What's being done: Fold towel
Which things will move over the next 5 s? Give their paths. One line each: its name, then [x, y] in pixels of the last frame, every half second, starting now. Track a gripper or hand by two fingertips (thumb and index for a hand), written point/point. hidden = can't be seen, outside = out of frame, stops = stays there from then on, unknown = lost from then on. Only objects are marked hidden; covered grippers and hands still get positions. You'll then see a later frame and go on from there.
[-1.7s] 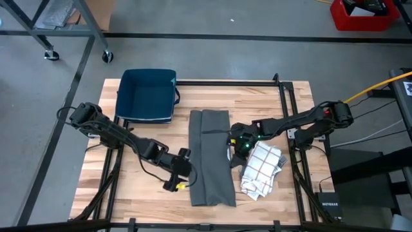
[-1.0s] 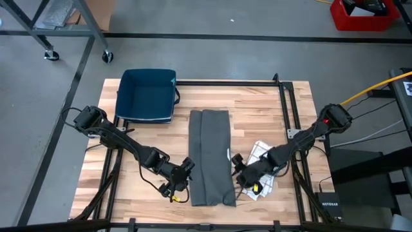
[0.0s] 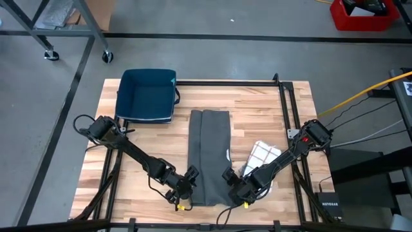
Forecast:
gray towel: [211, 158] [211, 158] [210, 159] [210, 160] [211, 166] [211, 164] [212, 161] [212, 157] [212, 148] [212, 142] [212, 141]
passerby's hand: outside outside outside [27, 52]/[28, 59] [98, 53]/[101, 60] outside outside outside outside outside outside
robot's left gripper: [196, 186]/[190, 193] [193, 191]/[187, 198] [194, 191]/[188, 198] [194, 193]/[192, 195] [188, 198]/[188, 198] [188, 206]/[188, 206] [195, 195]/[195, 195] [201, 174]/[201, 174] [194, 155]/[194, 155] [194, 146]/[195, 146] [193, 138]/[196, 143]
robot's right gripper: [234, 189]/[229, 184] [237, 192]/[231, 186] [234, 194]/[229, 188] [229, 196]/[225, 192] [226, 202]/[226, 202] [222, 207]/[222, 207] [226, 186]/[226, 186] [227, 164]/[227, 164] [226, 148]/[226, 148] [228, 149]/[229, 148] [232, 150]/[235, 143]

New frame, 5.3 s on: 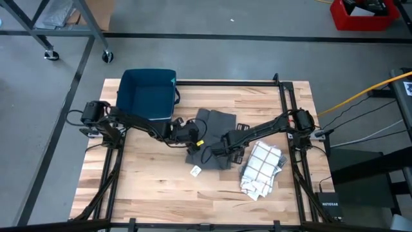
gray towel: [212, 140] [211, 137] [211, 137] [211, 136] [212, 136] [212, 135] [212, 135] [212, 134] [213, 132] stops
robot's left gripper: [193, 132]/[196, 137] [194, 126]/[196, 131] [192, 124]/[194, 128] [190, 120]/[193, 124] [190, 128]/[193, 132] [190, 127]/[192, 132] [190, 127]/[192, 132] [187, 128]/[189, 132] [181, 122]/[184, 127] [182, 125]/[184, 130] [187, 127]/[188, 132]
robot's right gripper: [241, 147]/[243, 139] [239, 149]/[241, 140] [230, 150]/[232, 141] [214, 171]/[215, 161] [203, 170]/[205, 161] [196, 167]/[197, 158] [196, 162]/[197, 155] [197, 155]/[197, 154] [203, 145]/[203, 145] [219, 145]/[219, 144] [219, 148]/[220, 144]

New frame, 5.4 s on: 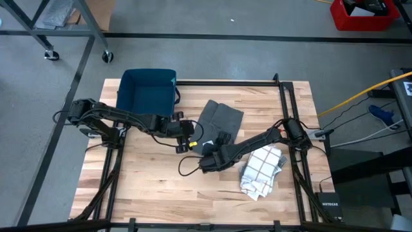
robot's left gripper: [190, 130]/[191, 135] [190, 132]/[191, 137] [190, 132]/[191, 137] [190, 132]/[191, 137] [190, 132]/[190, 137] [189, 132]/[189, 137] [191, 132]/[191, 138] [196, 139]/[195, 143] [207, 136]/[206, 139] [208, 133]/[208, 136] [205, 141]/[205, 143]
robot's right gripper: [216, 149]/[218, 142] [209, 149]/[211, 142] [211, 139]/[212, 137] [230, 134]/[231, 132] [235, 132]/[236, 131] [235, 127]/[238, 121] [241, 125]/[244, 118] [241, 136]/[246, 129] [246, 137]/[251, 131] [238, 142]/[240, 137] [230, 160]/[232, 153]

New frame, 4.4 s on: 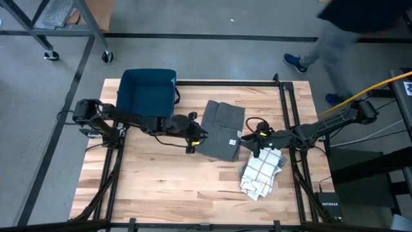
gray towel: [221, 131] [217, 135] [214, 139] [211, 142] [211, 143] [211, 145] [211, 146] [211, 146] [211, 146] [212, 146] [214, 150]
robot's left gripper: [208, 133]/[208, 136] [206, 139]/[206, 141] [201, 154]/[201, 157] [198, 164]/[198, 167] [198, 164]/[198, 167] [199, 164]/[199, 167] [200, 170]/[199, 173] [197, 173]/[196, 176] [197, 170]/[196, 178] [197, 167]/[195, 177] [196, 173]/[196, 173]
robot's right gripper: [239, 143]/[241, 138] [232, 156]/[234, 150] [229, 167]/[229, 159] [230, 175]/[228, 166] [230, 171]/[228, 163] [229, 172]/[227, 166] [226, 172]/[226, 170] [226, 172]/[226, 171] [226, 172]/[225, 170] [225, 173]/[224, 171] [227, 179]/[227, 178]

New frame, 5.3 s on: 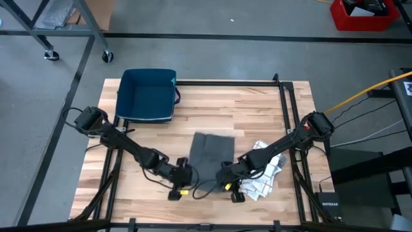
gray towel: [210, 163] [202, 185] [203, 175] [204, 167] stops
robot's left gripper: [191, 184]/[191, 185] [180, 207]/[180, 208] [187, 176]/[187, 176] [187, 159]/[187, 161] [184, 145]/[185, 151] [190, 152]/[190, 155] [199, 167]/[199, 169] [192, 169]/[192, 170] [193, 170]/[193, 170] [195, 165]/[195, 165] [212, 150]/[212, 150]
robot's right gripper: [225, 191]/[225, 190] [223, 208]/[223, 207] [222, 178]/[222, 177] [220, 162]/[220, 160] [224, 151]/[225, 143] [223, 158]/[224, 149] [209, 169]/[209, 160] [214, 172]/[214, 163] [214, 165]/[215, 156] [224, 158]/[227, 149] [246, 163]/[254, 157]

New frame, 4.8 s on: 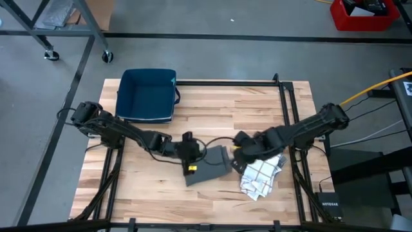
gray towel: [206, 166] [206, 166] [206, 166] [206, 166] [206, 166] [206, 166] [206, 164] [200, 158] [191, 164] [189, 169] [189, 169]
robot's left gripper: [203, 155]/[203, 155] [222, 146]/[222, 146] [224, 138]/[224, 138] [225, 138]/[225, 138] [215, 152]/[215, 152] [212, 150]/[212, 150] [213, 158]/[213, 158] [203, 141]/[203, 141] [190, 159]/[190, 159] [205, 154]/[205, 154] [206, 151]/[206, 151]
robot's right gripper: [236, 158]/[242, 151] [253, 172]/[262, 169] [253, 179]/[262, 178] [256, 176]/[265, 174] [252, 182]/[260, 180] [250, 181]/[259, 180] [250, 182]/[259, 180] [250, 182]/[259, 180] [250, 183]/[259, 181] [264, 172]/[274, 170] [261, 175]/[269, 173]

